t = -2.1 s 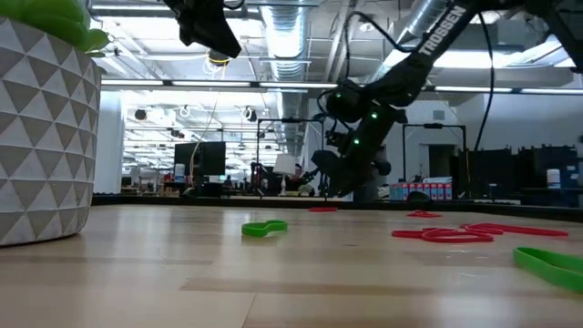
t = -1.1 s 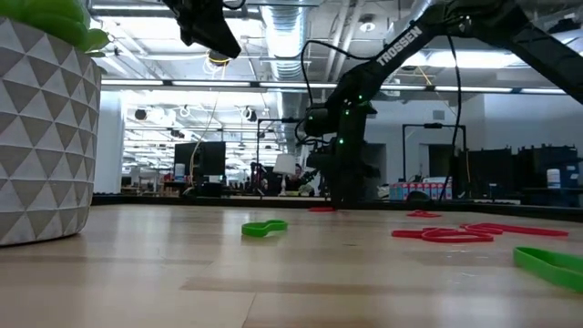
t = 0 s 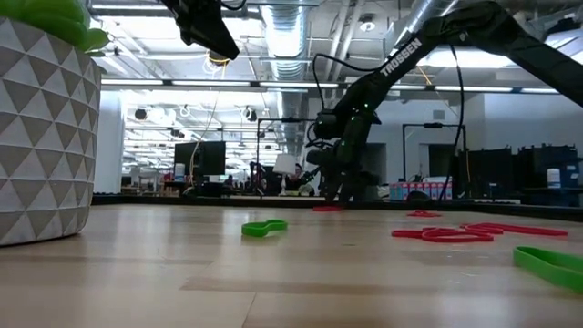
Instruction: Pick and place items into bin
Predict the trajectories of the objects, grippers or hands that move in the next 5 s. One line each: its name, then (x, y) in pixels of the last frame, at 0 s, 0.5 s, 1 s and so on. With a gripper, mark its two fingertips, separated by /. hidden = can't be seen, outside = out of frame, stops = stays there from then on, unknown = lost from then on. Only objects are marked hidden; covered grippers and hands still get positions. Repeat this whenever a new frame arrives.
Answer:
red rubber band: (328, 209) (329, 209) (330, 210) (331, 207) (347, 180) (406, 98) hidden hidden hidden hidden hidden
robot's left gripper: (235, 58)/(237, 56) (235, 58)/(237, 55) (235, 59)/(237, 56) (235, 59)/(237, 56) (231, 62)/(233, 59) (230, 64)/(232, 62) (223, 92)/(224, 89) (231, 82)/(232, 78) stops
robot's right gripper: (328, 204)/(338, 207) (335, 208)/(344, 210) (340, 210)/(344, 211) (342, 211)/(343, 211) (360, 173)/(360, 173) (427, 30)/(427, 30) outside outside outside outside outside

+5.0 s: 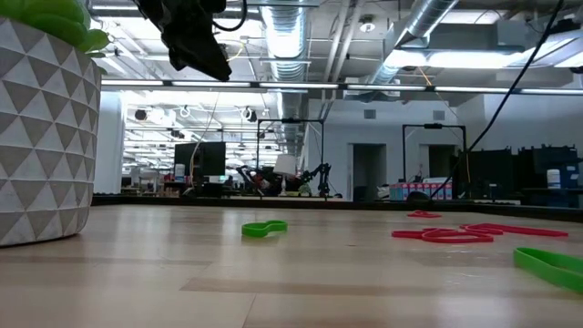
red rubber band: (424, 214) (424, 214) (424, 214) (424, 214) (424, 214) (425, 214) (493, 158) hidden hidden hidden hidden
robot's right gripper: outside (476, 96)/(474, 99) (420, 161)/(424, 160) (419, 204)/(426, 202) (408, 212)/(418, 209) (414, 220)/(416, 219) (479, 126)/(479, 126) outside outside outside (530, 66)/(526, 71)

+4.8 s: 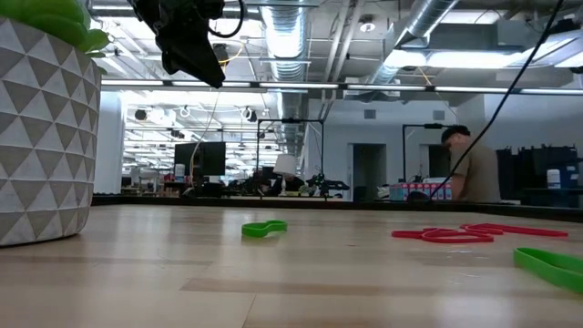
robot's right gripper: outside (486, 112)/(487, 113) (477, 171)/(478, 172) (481, 210)/(483, 207) (490, 244)/(488, 240) (523, 181)/(523, 181) outside outside outside outside (526, 119)/(521, 126)

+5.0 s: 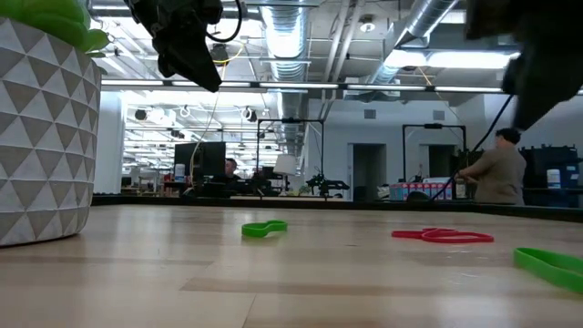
red rubber band: (443, 235) (443, 235) (443, 235) (443, 235) (443, 235) (443, 235) (441, 235) (437, 235) (433, 235) stops
robot's right gripper: (526, 119)/(521, 126) (461, 191)/(463, 192) (459, 200)/(463, 202) (445, 193)/(449, 198) (440, 189)/(445, 195) (459, 237)/(464, 240) (448, 235)/(453, 239) (435, 232)/(440, 236) (422, 231)/(423, 234) (433, 251)/(431, 250) (430, 233)/(425, 230)

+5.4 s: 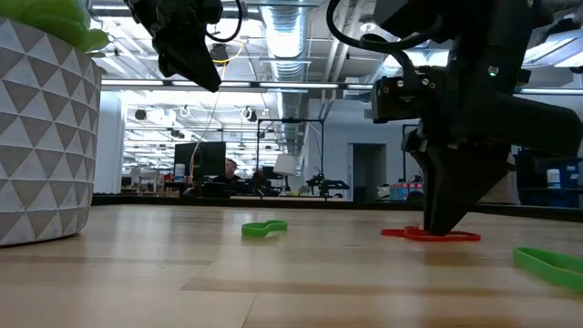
robot's left gripper: (216, 90)/(218, 86) (216, 90)/(218, 86) (217, 90)/(218, 86) (217, 90)/(218, 86) (216, 90)/(218, 86) (216, 90)/(218, 86) (217, 90)/(218, 86) (217, 90)/(218, 86) (222, 86)/(223, 82) (224, 85)/(225, 81) (242, 67)/(244, 62)
robot's right gripper: (438, 236)/(433, 232) (452, 249)/(450, 248) outside outside outside outside (371, 103)/(367, 104) (302, 191)/(297, 188) (273, 203)/(267, 199) (309, 216)/(302, 212) (516, 219)/(499, 220)

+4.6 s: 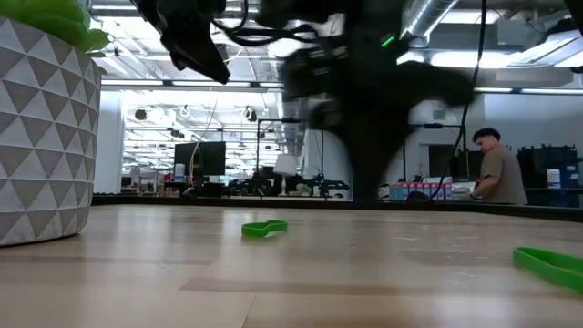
green rubber band: (558, 268) (558, 268) (558, 268) (558, 268) (558, 268) (558, 268) (562, 267) (571, 268) (578, 269) hidden hidden
robot's left gripper: (227, 82)/(227, 79) (242, 68)/(244, 62) (244, 78)/(247, 73) (251, 99)/(254, 95) (253, 88)/(255, 83) (259, 68)/(260, 60) (265, 56)/(266, 46) (272, 44)/(272, 33) (276, 36)/(276, 23) (272, 25)/(270, 10) (269, 17)/(267, 1)
robot's right gripper: (360, 203)/(353, 202) (519, 220)/(501, 220) (532, 218)/(514, 219) (486, 221)/(475, 220) (537, 241)/(524, 237) (538, 238)/(527, 234) (519, 257)/(512, 251) (544, 258)/(533, 252) outside/(578, 255) outside outside

